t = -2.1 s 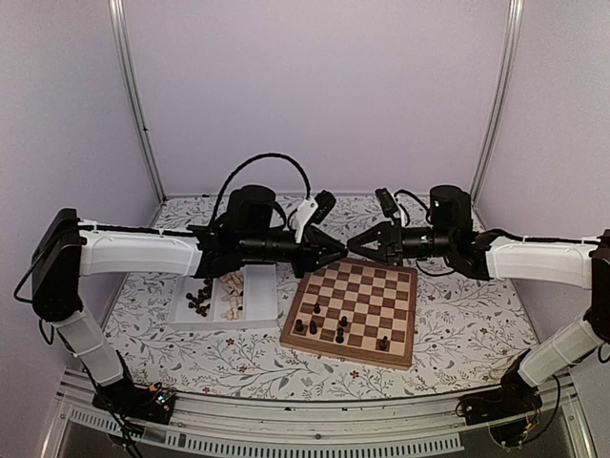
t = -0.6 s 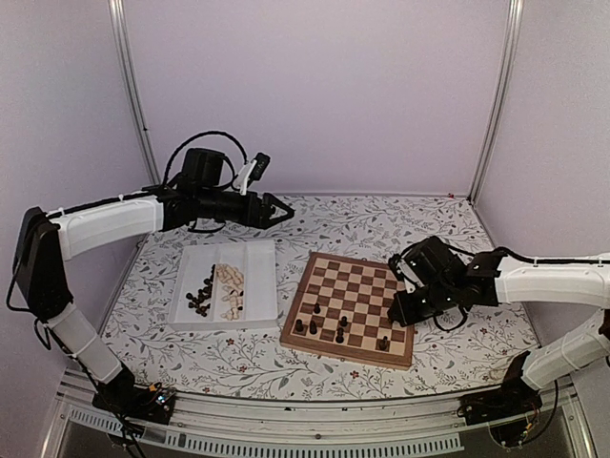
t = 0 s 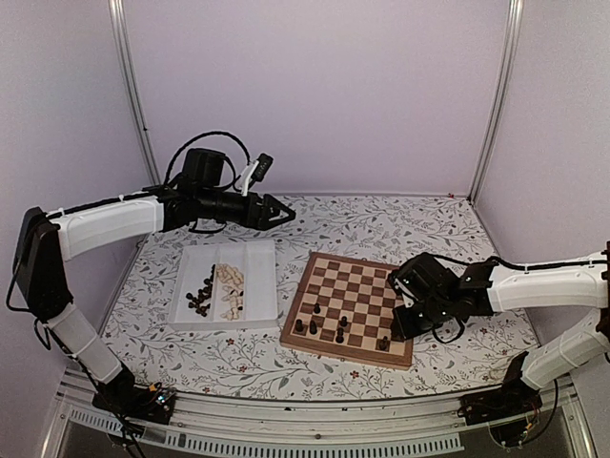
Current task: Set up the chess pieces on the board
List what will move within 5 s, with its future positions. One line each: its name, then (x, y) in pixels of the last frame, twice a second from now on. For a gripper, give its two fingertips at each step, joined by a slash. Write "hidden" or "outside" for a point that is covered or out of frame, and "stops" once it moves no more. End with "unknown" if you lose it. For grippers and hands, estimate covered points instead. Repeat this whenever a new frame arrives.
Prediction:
robot's left gripper: (279, 212)/(294, 216) (280, 215)/(295, 218) (286, 230)/(302, 236) (306, 282)/(319, 292) (313, 290)/(325, 300) (315, 299)/(322, 306) (311, 297)/(319, 304) (312, 297)/(313, 299) (315, 307)/(315, 308) stops
robot's right gripper: (393, 328)/(396, 327) (394, 330)/(401, 328) (392, 313)/(407, 309) (404, 300)/(418, 297) (403, 301)/(417, 297) (402, 304)/(416, 300) (402, 305)/(416, 301) (402, 306)/(416, 302) stops

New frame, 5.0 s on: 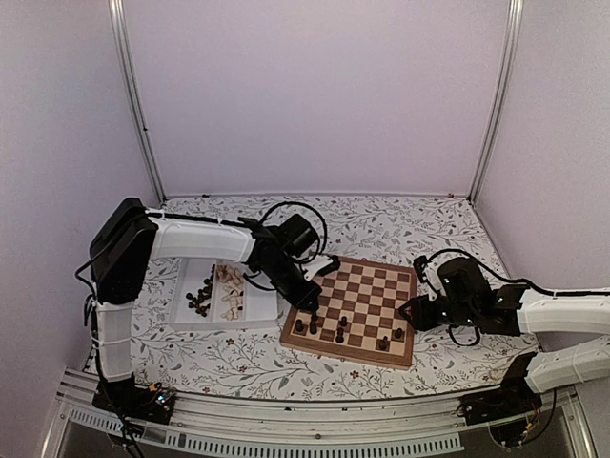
robot's left gripper: (315, 308)/(315, 308) (306, 310)/(306, 310) (312, 318)/(312, 319) (307, 307)/(307, 307) (295, 247)/(301, 253) (280, 249)/(286, 254) (281, 249)/(287, 253) (280, 249)/(286, 254) (216, 248)/(233, 254) (195, 275)/(210, 276) (202, 285)/(213, 285)
robot's right gripper: (401, 309)/(415, 306) (400, 310)/(414, 306) (399, 310)/(413, 306) (396, 310)/(410, 305) (366, 304)/(371, 302) (344, 305)/(346, 304) (342, 318)/(344, 317) (344, 320)/(346, 319) (362, 293)/(370, 288) (369, 296)/(378, 290) (371, 296)/(380, 290)

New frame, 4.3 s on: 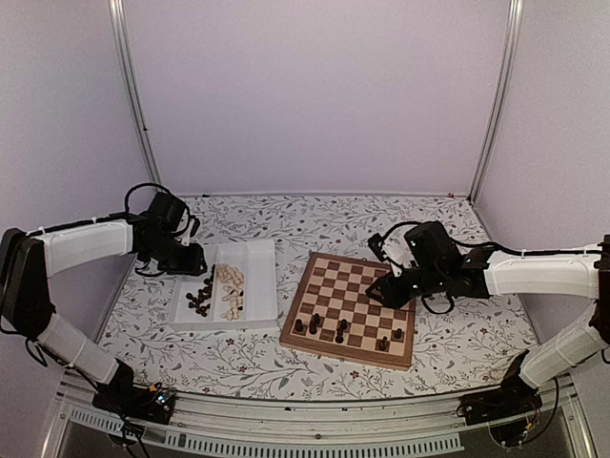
robot's left gripper: (192, 269)/(206, 270) (201, 283)/(212, 283) (202, 283)/(211, 282) (205, 278)/(209, 277) (200, 239)/(204, 237) (234, 236)/(237, 234) (254, 245)/(258, 243) (264, 247)/(268, 245) (265, 238)/(278, 237) (284, 291)/(286, 314) (295, 310)/(292, 333)
robot's right gripper: (368, 293)/(376, 287) (372, 296)/(380, 290) (370, 298)/(378, 292) (366, 297)/(375, 291) (350, 282)/(362, 276) (278, 268)/(293, 260) (252, 270)/(268, 258) (258, 260)/(271, 253) (279, 263)/(283, 261) (303, 310)/(305, 307) (307, 329)/(308, 325)

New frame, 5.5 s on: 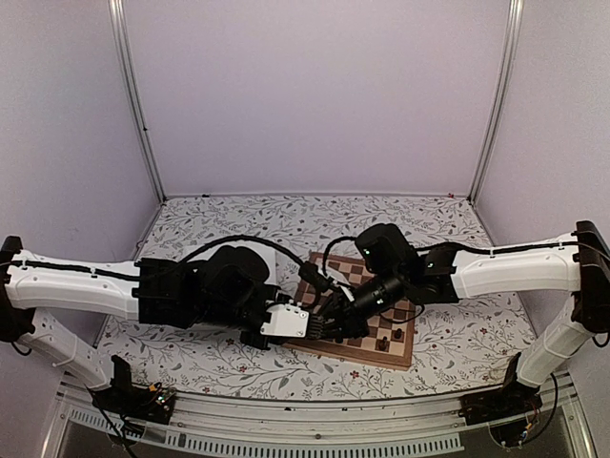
dark chess bishop: hidden hidden hidden (225, 331) hidden hidden hidden hidden hidden hidden (277, 325)
robot's left gripper: (302, 313)/(299, 332) (310, 320)/(308, 333) (310, 314)/(309, 316) (299, 290)/(300, 298) (241, 284)/(255, 294) (212, 347)/(230, 352) (220, 370)/(238, 375) (234, 378)/(244, 381) (234, 379)/(243, 382) (236, 370)/(241, 373) (276, 336)/(280, 341)
robot's right gripper: (308, 336)/(308, 332) (310, 341)/(310, 337) (311, 341)/(312, 333) (329, 311)/(331, 305) (329, 308)/(332, 300) (331, 315)/(334, 307) (330, 315)/(333, 307) (330, 315)/(333, 307) (329, 318)/(332, 310) (324, 312)/(328, 304) (310, 308)/(313, 304)

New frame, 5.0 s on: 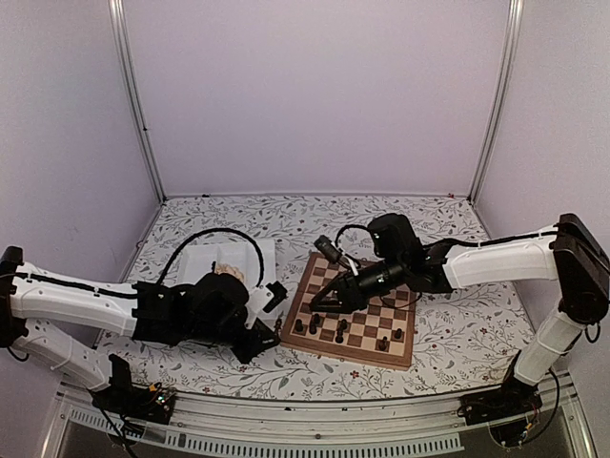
dark chess bishop: (277, 325) (297, 326) (304, 324) (307, 322) (347, 310) (358, 325) (365, 335) (366, 338) stops
robot's left gripper: (274, 337)/(278, 342) (291, 334)/(295, 339) (301, 331)/(304, 336) (299, 324)/(306, 334) (267, 255)/(301, 290) (273, 200)/(306, 224) (269, 211)/(300, 237) (268, 211)/(300, 236) (269, 211)/(300, 237) (268, 211)/(300, 237) (236, 234)/(260, 242)
robot's right gripper: (311, 307)/(314, 303) (301, 316)/(303, 314) (298, 317)/(300, 316) (301, 316)/(302, 315) (341, 303)/(343, 301) (357, 326)/(360, 323) (360, 330)/(362, 327) (360, 332)/(363, 329) (360, 336)/(363, 332) (359, 337)/(367, 328) (354, 315)/(365, 302)

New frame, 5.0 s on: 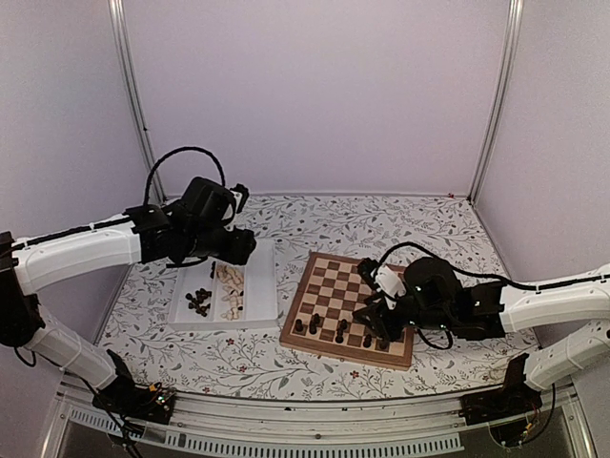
tall dark chess piece: (213, 270) (213, 270) (213, 270) (211, 270) (216, 267) (246, 249) (271, 258) (281, 268) (284, 272) (284, 273) (326, 290)
robot's left gripper: (231, 238)/(254, 245) (180, 264)/(196, 264) (198, 265)/(211, 264) (204, 273)/(215, 272) (205, 274)/(210, 274) (231, 243)/(236, 245) (269, 264)/(271, 269) (278, 274)/(280, 279) (280, 276)/(282, 281) (278, 272)/(283, 283) (266, 255)/(276, 272)
robot's right gripper: (354, 313)/(366, 301) (352, 309)/(363, 297) (353, 310)/(364, 297) (353, 310)/(365, 298) (352, 310)/(363, 298) (338, 274)/(351, 262) (311, 255)/(321, 245) (290, 263)/(298, 254) (285, 267)/(288, 264) (284, 267)/(286, 265) (323, 276)/(326, 273)

